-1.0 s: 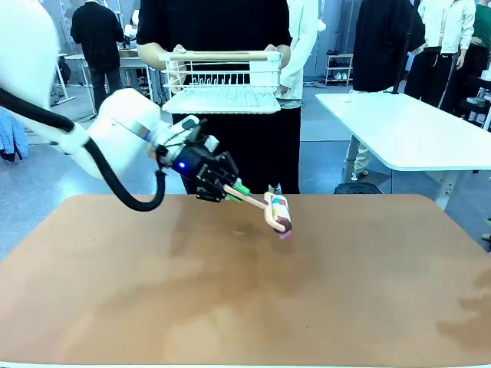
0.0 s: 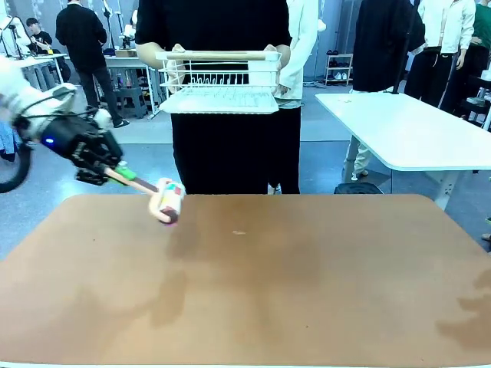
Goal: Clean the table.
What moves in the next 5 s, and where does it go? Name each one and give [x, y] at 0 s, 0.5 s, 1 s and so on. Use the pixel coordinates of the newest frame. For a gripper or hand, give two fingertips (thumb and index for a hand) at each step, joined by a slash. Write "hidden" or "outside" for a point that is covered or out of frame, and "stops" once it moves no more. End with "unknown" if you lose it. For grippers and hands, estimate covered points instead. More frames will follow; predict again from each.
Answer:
pink lint roller: [156, 197] [100, 194] [81, 196] [88, 205] stops
white wire dish rack: [219, 82] [222, 83] [222, 84] [222, 84] [221, 84] [220, 84] [222, 86] [227, 107] [230, 153] [232, 202] [233, 233]
hand on the left: [183, 50]/[176, 87] [183, 50]/[176, 87] [183, 50]/[176, 87] [183, 50]/[176, 87] [182, 50]/[175, 88] [182, 51]/[175, 88] [183, 52]/[176, 90] [182, 68]/[176, 108] [184, 107]/[175, 139] [186, 150]/[174, 173] [175, 172]/[169, 194]
hand on the right: [265, 50]/[271, 78] [267, 51]/[272, 79] [267, 51]/[273, 80] [268, 50]/[273, 80] [268, 50]/[273, 80] [267, 51]/[272, 80] [268, 52]/[274, 82] [272, 68]/[278, 99] [276, 107]/[285, 134] [281, 150]/[292, 173] [294, 169]/[303, 197]
robot's left gripper: [134, 180]/[130, 186] [59, 176]/[56, 183] [54, 177]/[51, 183] [61, 187]/[58, 193] stops

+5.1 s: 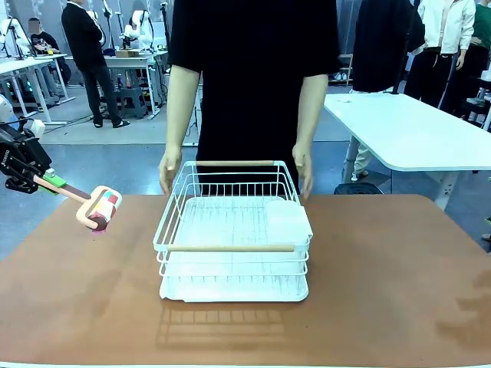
pink lint roller: [88, 205] [88, 205] [93, 194] [102, 195] [110, 196] [109, 207] [111, 213] [110, 215] [108, 222] stops
hand on the left: [170, 170]/[167, 194] [186, 163]/[195, 166] [209, 179]/[205, 189] [203, 177]/[198, 188] [197, 176]/[190, 187] [196, 177]/[191, 189] [193, 176]/[187, 188] [196, 177]/[190, 189] [199, 176]/[194, 187] [203, 178]/[197, 187] [205, 178]/[200, 188]
hand on the right: [300, 165]/[305, 198] [304, 174]/[306, 179] [311, 181]/[311, 187] [295, 178]/[298, 186] [279, 175]/[285, 186] [282, 175]/[288, 185] [279, 175]/[285, 185] [282, 176]/[288, 186] [284, 176]/[290, 186] [286, 176]/[292, 186] [288, 177]/[293, 187]
robot's left gripper: [61, 187]/[58, 193] [61, 187]/[58, 193] [69, 180]/[65, 187] [85, 171]/[82, 178] [95, 186]/[92, 193] [93, 199]/[90, 206] [97, 200]/[90, 216] [97, 193]/[87, 217] [79, 195]/[58, 226] [70, 214]/[47, 229] [68, 215]/[45, 230]

